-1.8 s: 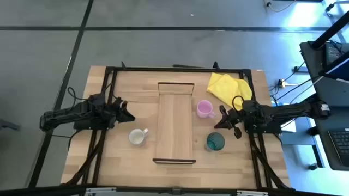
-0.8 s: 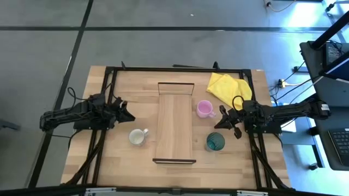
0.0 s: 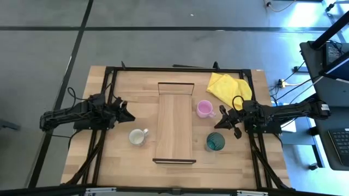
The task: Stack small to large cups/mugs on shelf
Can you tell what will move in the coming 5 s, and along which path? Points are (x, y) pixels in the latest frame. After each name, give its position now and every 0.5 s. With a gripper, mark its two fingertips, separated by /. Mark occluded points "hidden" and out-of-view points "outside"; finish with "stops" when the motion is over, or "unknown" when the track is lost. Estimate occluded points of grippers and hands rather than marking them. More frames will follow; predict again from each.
robot's left gripper: (136, 119)/(135, 120) (136, 119)/(135, 120) (137, 111)/(137, 112) (123, 91)/(122, 92) (122, 90)/(121, 92) (118, 88)/(117, 89) (101, 78)/(100, 79) (115, 85)/(115, 86) (122, 103)/(123, 104) (125, 109)/(126, 110) (127, 113)/(127, 113)
robot's right gripper: (214, 128)/(214, 128) (215, 127)/(214, 127) (228, 99)/(228, 99) (248, 84)/(248, 84) (282, 70)/(282, 70) (289, 70)/(289, 70) (287, 67)/(287, 67) (226, 58)/(226, 58) (207, 52)/(207, 52) (206, 56)/(206, 56) (206, 59)/(206, 59)

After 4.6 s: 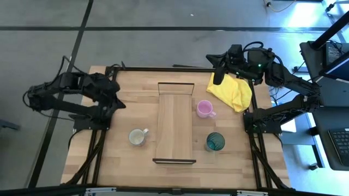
robot's left gripper: (126, 107)/(126, 107) (127, 117)/(127, 117) (129, 126)/(130, 129) (132, 124)/(133, 128) (133, 128)/(135, 131) (134, 129)/(135, 132) (136, 130)/(138, 133) (137, 130)/(139, 134) (137, 131)/(140, 134) (148, 132)/(150, 135) (145, 120)/(147, 123)
robot's right gripper: (206, 56)/(206, 56) (206, 60)/(206, 60) (203, 67)/(205, 62) (202, 68)/(205, 62) (202, 68)/(205, 62) (202, 69)/(205, 63) (203, 69)/(205, 64) (202, 71)/(205, 65) (204, 75)/(206, 69) (192, 87)/(193, 82) (194, 56)/(191, 53)

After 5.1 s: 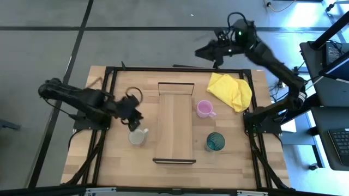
pink mug: (205, 109) (205, 109) (205, 109) (205, 109) (205, 110) (204, 112) (199, 108) (183, 106) (179, 105) stops
robot's left gripper: (142, 114)/(143, 117) (127, 99)/(128, 102) (130, 107)/(131, 109) (130, 107)/(131, 109) (130, 107)/(131, 109) (129, 106)/(131, 109) (129, 106)/(131, 108) (129, 105)/(131, 108) (129, 105)/(131, 108) (129, 105)/(131, 108) (128, 114)/(130, 116)
robot's right gripper: (196, 53)/(196, 51) (221, 76)/(225, 73) (217, 98)/(221, 96) (208, 107)/(211, 105) (208, 105)/(210, 103) (208, 106)/(209, 106) (205, 101)/(205, 101) (182, 98)/(182, 98) (178, 97)/(178, 97) (177, 97)/(178, 95) (169, 79)/(170, 75)

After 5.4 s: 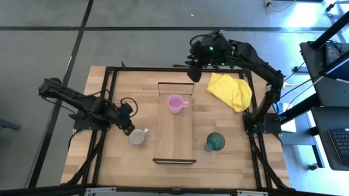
white mug: (138, 137) (138, 137) (138, 138) (139, 138) (139, 137) (145, 126) (160, 115) (172, 117) (176, 124) stops
robot's left gripper: (131, 123)/(133, 126) (129, 132)/(131, 134) (129, 132)/(132, 135) (133, 131)/(135, 134) (135, 133)/(136, 133) (143, 120)/(143, 120) (160, 107)/(160, 107) (169, 108)/(169, 109) (175, 116)/(175, 117) stops
robot's right gripper: (185, 62)/(187, 58) (188, 65)/(190, 61) (187, 64)/(189, 60) (187, 64)/(189, 60) (188, 66)/(190, 61) (193, 65)/(196, 60) (203, 54)/(206, 51) (206, 53)/(209, 50) (207, 55)/(210, 52) stops

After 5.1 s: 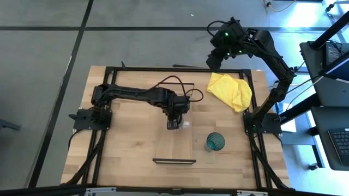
robot's left gripper: (177, 116)/(177, 116) (176, 116)/(176, 117) (177, 114)/(177, 116) (177, 115)/(177, 117) (177, 114)/(177, 116) (175, 115)/(176, 117) (174, 107)/(174, 109) (165, 105)/(165, 106) (153, 109)/(152, 111) (144, 111)/(144, 112) (143, 111)/(142, 113)
robot's right gripper: (208, 56)/(211, 53) (209, 57)/(211, 53) (209, 57)/(211, 53) (209, 57)/(211, 53) (209, 57)/(211, 53) (209, 55)/(212, 52) (210, 54)/(213, 50) (210, 80)/(212, 78) (207, 113)/(209, 110) (215, 131)/(218, 127) (216, 139)/(218, 136)

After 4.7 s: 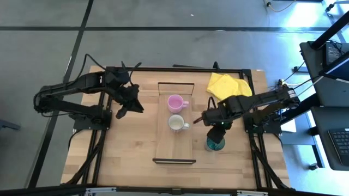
teal glass tumbler: (215, 142) (214, 141) (214, 140) (213, 139) (213, 139) (213, 140) (213, 141) (204, 141) (188, 141) (178, 145) (178, 144)
robot's right gripper: (218, 134)/(221, 130) (217, 141)/(220, 138) (209, 140)/(211, 137) (220, 130)/(223, 126) (218, 133)/(220, 130) (215, 136)/(217, 132) (217, 138)/(218, 138) (214, 134)/(214, 133) (190, 131)/(190, 131) (181, 138)/(181, 138) (180, 138)/(180, 137)

